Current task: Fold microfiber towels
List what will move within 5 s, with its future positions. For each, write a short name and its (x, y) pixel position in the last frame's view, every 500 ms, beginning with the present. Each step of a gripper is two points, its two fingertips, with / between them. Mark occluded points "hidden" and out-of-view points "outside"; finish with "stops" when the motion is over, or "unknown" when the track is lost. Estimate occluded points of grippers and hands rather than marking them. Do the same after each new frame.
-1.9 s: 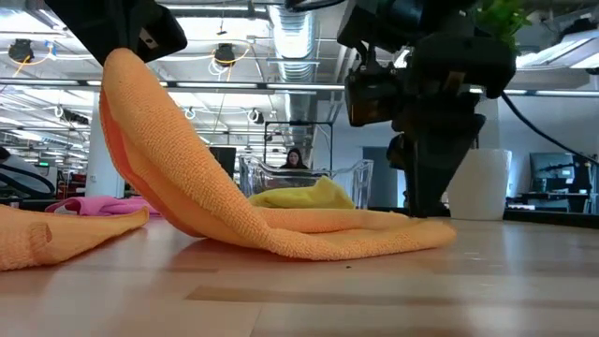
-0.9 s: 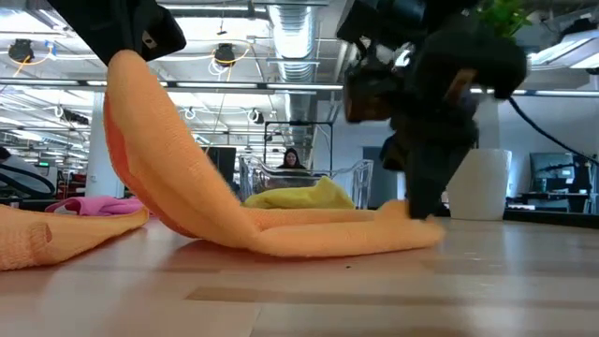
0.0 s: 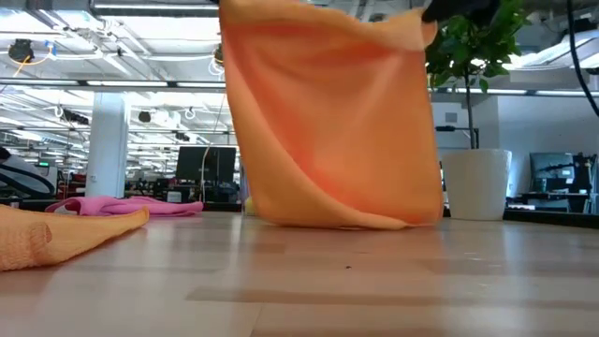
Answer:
orange microfiber towel: (335, 117) (335, 110) (336, 115) (337, 120) (341, 133) (330, 173) (320, 190) (327, 203) (333, 215) (337, 223) (337, 223)
robot's left gripper: (230, 6)/(230, 6) outside (250, 3)/(250, 3) (199, 25)/(199, 25) (143, 38)/(143, 38) (79, 108)/(79, 108) (135, 132)/(135, 132) (188, 161)/(188, 161) (200, 155)/(200, 154) (204, 154)/(208, 151) (197, 155)/(189, 156)
robot's right gripper: (426, 21)/(426, 21) (430, 6)/(430, 7) (445, 16)/(445, 16) (499, 43)/(499, 44) (580, 58)/(580, 59) outside (525, 160)/(525, 160) (468, 172)/(469, 172) (470, 182)/(473, 181) (455, 183)/(465, 177) (461, 189)/(469, 185)

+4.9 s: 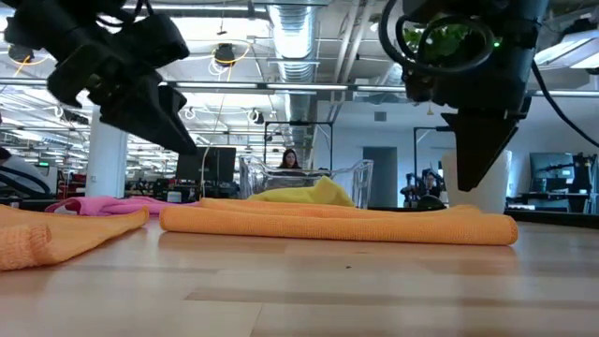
robot's left gripper: (197, 154)/(190, 153) (196, 184)/(187, 190) (216, 205)/(207, 217) (241, 184)/(234, 196) (245, 186)/(242, 197) (244, 188)/(243, 197) (245, 181)/(245, 190) (242, 152)/(242, 159) (241, 151)/(241, 157) (241, 153)/(241, 158) (241, 156)/(239, 161)
robot's right gripper: (463, 190)/(470, 185) (461, 188)/(468, 185) (459, 188)/(466, 184) (455, 186)/(462, 184) (450, 182)/(456, 182) (448, 177)/(446, 176) (434, 200)/(431, 192) (437, 223)/(433, 210) (433, 219)/(433, 216) (416, 206)/(416, 205) (420, 215)/(422, 213)

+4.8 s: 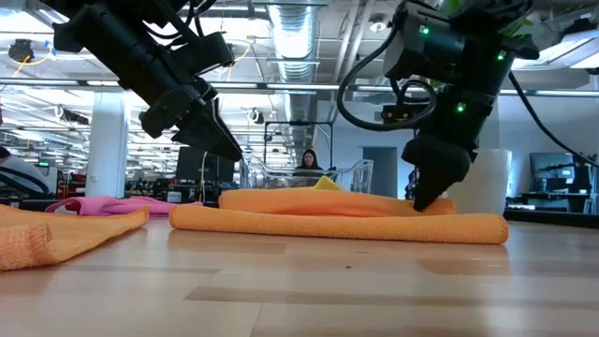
orange microfiber towel: (337, 217) (337, 218) (337, 218) (338, 218) (338, 218) (339, 218) (379, 203) (386, 197) (393, 198) (420, 198) (448, 198)
robot's left gripper: (241, 154)/(240, 159) (237, 162)/(234, 165) (211, 171)/(198, 174) (207, 203)/(195, 212) (203, 206)/(192, 216) (203, 226)/(200, 230) (291, 149)/(291, 149) (309, 130)/(309, 130) (349, 123)/(349, 123) (410, 106)/(410, 106) (428, 107)/(428, 107)
robot's right gripper: (417, 209)/(418, 208) (417, 214)/(421, 209) (410, 196)/(417, 190) (401, 151)/(404, 153) (431, 131)/(430, 141) (449, 124)/(445, 136) (477, 148)/(480, 147) (502, 217)/(507, 207) (484, 242)/(490, 233) (498, 164)/(503, 163) (510, 95)/(511, 109)

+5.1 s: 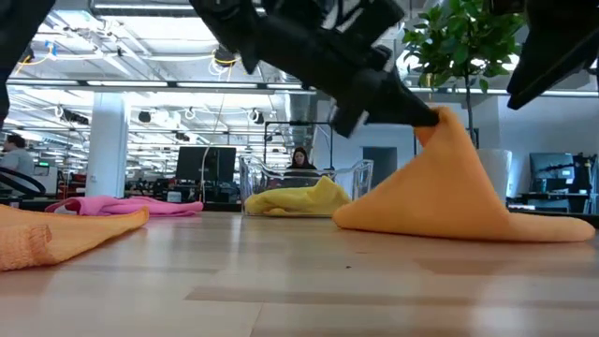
orange microfiber towel: (453, 198) (457, 209) (457, 212) (457, 214) (458, 220) (460, 223) stops
robot's left gripper: (437, 119)/(437, 119) (476, 160)/(476, 160) (472, 163)/(472, 163) (473, 154)/(478, 162) (492, 128)/(499, 137) (392, 143)/(393, 153) (366, 158)/(369, 166) (366, 163)/(366, 170) (374, 182)/(370, 192) (393, 203)/(387, 219) (401, 229)/(395, 248)
robot's right gripper: (511, 92)/(511, 107) (514, 92)/(515, 107) (513, 91)/(516, 107) (512, 91)/(515, 107) (519, 92)/(520, 108) (504, 116)/(496, 127) (446, 204)/(445, 201) (468, 225)/(466, 220) (465, 104)/(456, 123) (473, 86)/(461, 109) (471, 83)/(461, 108)

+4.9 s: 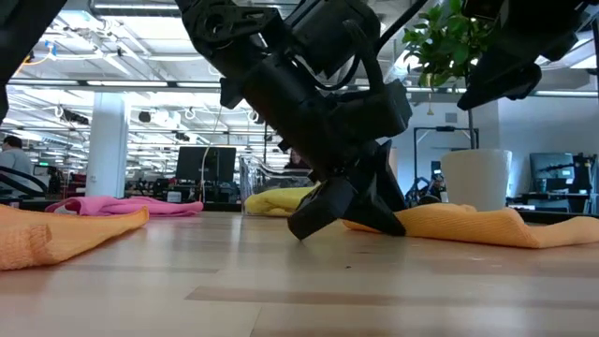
orange microfiber towel: (472, 226) (434, 222) (388, 205) (340, 178) (320, 172) (303, 169) (289, 165) (296, 141) (297, 144) (295, 158) (293, 163)
robot's left gripper: (404, 221)/(398, 240) (382, 236)/(382, 237) (326, 201)/(326, 201) (308, 132)/(308, 132) (294, 141)/(294, 141) (288, 128)/(289, 128) (289, 151)/(289, 151) (297, 103)/(297, 103) (291, 120)/(291, 120) (298, 128)/(298, 128) (293, 130)/(294, 131)
robot's right gripper: (471, 82)/(460, 107) (472, 82)/(461, 108) (472, 83)/(462, 108) (477, 89)/(465, 112) (476, 90)/(464, 112) (478, 93)/(464, 113) (475, 91)/(462, 112) stops

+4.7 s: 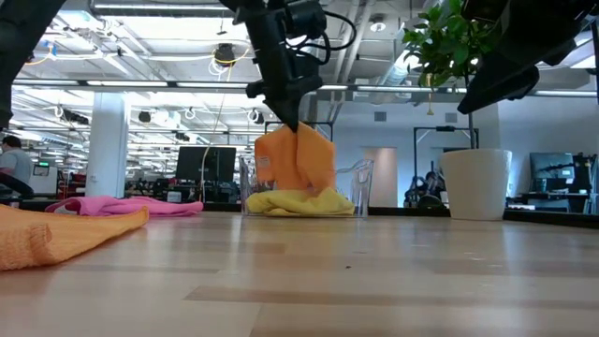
orange microfiber towel: (296, 159) (292, 165) (288, 172) (289, 177) stops
orange microfiber towel: (49, 235) (49, 235) (49, 235) (49, 235) (49, 235) (49, 235) (49, 235) (49, 235) (61, 236) (79, 229) (84, 227)
robot's left gripper: (294, 130)/(294, 130) (291, 130)/(295, 131) (292, 131)/(300, 132) (295, 182)/(299, 183) (301, 112)/(306, 112) (231, 86)/(235, 86) (99, 154)/(93, 154) (59, 228)/(48, 232) (83, 236)/(74, 239) (164, 229)/(161, 230) (210, 231)/(211, 232)
robot's right gripper: (473, 89)/(461, 111) (473, 89)/(461, 111) (468, 90)/(458, 111) (457, 97)/(451, 115) (457, 97)/(451, 115) (457, 96)/(450, 114) (455, 91)/(444, 108) (449, 82)/(439, 102) stops

